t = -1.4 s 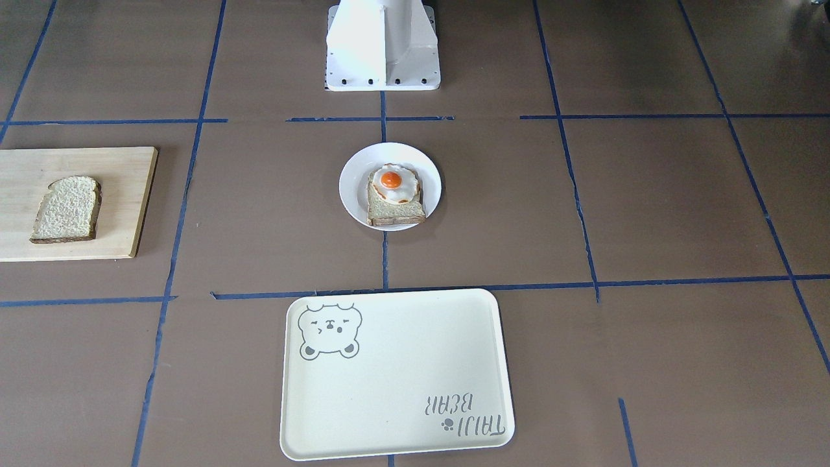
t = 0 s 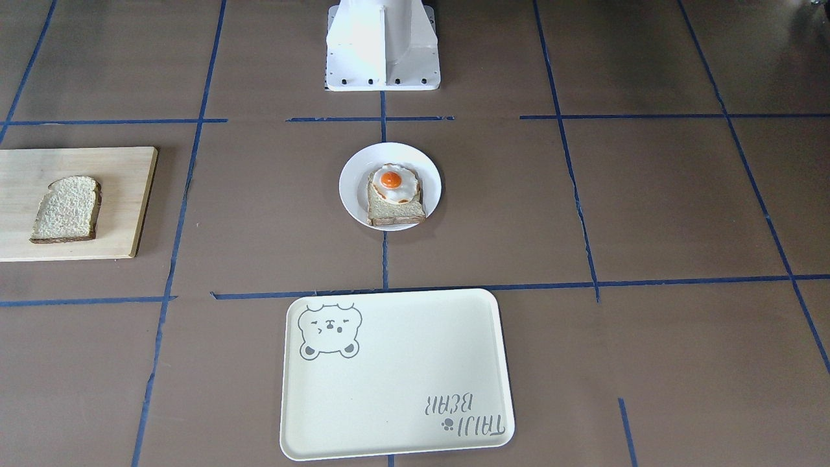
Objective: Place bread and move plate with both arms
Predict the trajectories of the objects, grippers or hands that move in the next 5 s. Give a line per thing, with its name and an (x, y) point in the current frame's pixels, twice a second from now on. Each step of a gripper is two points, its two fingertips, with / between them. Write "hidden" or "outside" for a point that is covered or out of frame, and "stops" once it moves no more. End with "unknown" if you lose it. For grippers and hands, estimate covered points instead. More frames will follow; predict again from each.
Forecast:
slice of bread: (67, 210) (67, 210) (67, 210) (65, 210) (63, 210) (64, 210) (73, 211) (83, 212) (93, 213) (120, 211) (263, 185)
robot's right gripper: outside (31, 196)/outside (61, 209)/(18, 209) (62, 212)/(25, 211) (57, 213)/(31, 213) (48, 214)/(42, 214) (50, 212)/(47, 212) (45, 205)/(45, 205) (51, 198)/(51, 199) (141, 199)/(141, 199) (307, 167)/(306, 167)

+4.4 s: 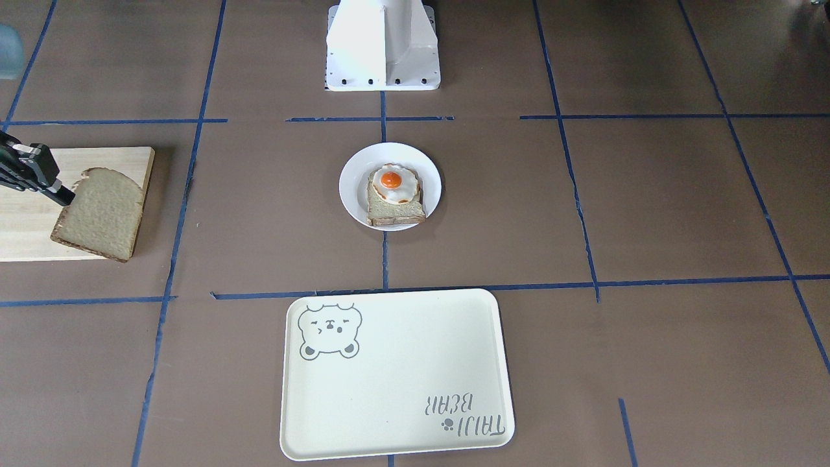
slice of bread: (101, 214) (244, 189) (379, 165) (386, 172) (393, 178) (397, 184) (394, 188) (391, 192) stops
robot's left gripper: outside outside outside outside outside outside outside outside (759, 159)/(727, 152) (614, 177)/(586, 173) (503, 180)/(483, 178)
robot's right gripper: (120, 202)/(120, 202) (287, 172)/(287, 172) (381, 146)/(381, 146) (387, 161)/(387, 161) (378, 173)/(378, 173) (366, 188)/(365, 188) (374, 190)/(345, 199) (317, 208)/(268, 215) (199, 222)/(138, 229) (59, 213)/outside outside

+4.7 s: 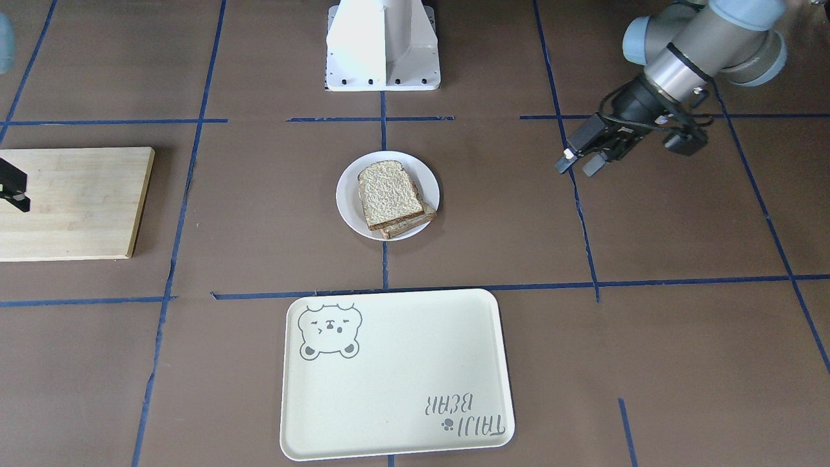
slice of bread: (389, 195) (389, 195) (389, 195) (389, 195) (388, 194) (383, 194) (370, 205) (353, 221) (360, 272) (372, 333) (382, 375)
white round plate: (388, 196) (388, 196) (388, 196) (388, 196) (387, 196) (385, 195) (377, 204) (367, 217) (374, 264) (385, 320) (396, 361)
slice of bread: (398, 208) (398, 208) (398, 208) (398, 208) (398, 207) (395, 207) (388, 217) (380, 231) (388, 277) (400, 332) (411, 374)
fried egg: hidden hidden hidden hidden hidden (389, 192) (382, 200) (372, 212) (378, 259) (388, 315) (399, 356)
robot's left gripper: (561, 174)/(537, 171) (474, 180)/(456, 178) (445, 180)/(430, 179) (426, 173)/(416, 173) (419, 174)/(409, 174) (413, 174)/(409, 174) (400, 162)/(399, 161) (391, 176)/(390, 175) (380, 242)/(379, 242) (397, 304)/(396, 305) (402, 317)/(401, 319)
robot's right gripper: (7, 203)/outside outside outside outside outside outside outside outside stops

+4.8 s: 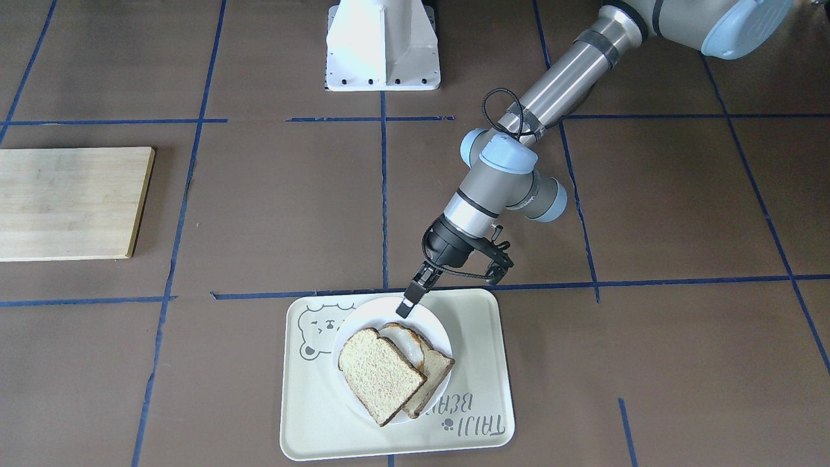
white round plate: (393, 359) (403, 365) (412, 371) stops
slice of bread: (409, 371) (415, 380) (421, 388) stops
fried egg: (396, 354) (406, 362) (415, 368) stops
robot's left gripper: (401, 316)/(400, 317) (416, 326)/(412, 331) (507, 317)/(496, 340) (646, 302)/(640, 325) (819, 290)/(812, 299) outside outside outside outside outside outside

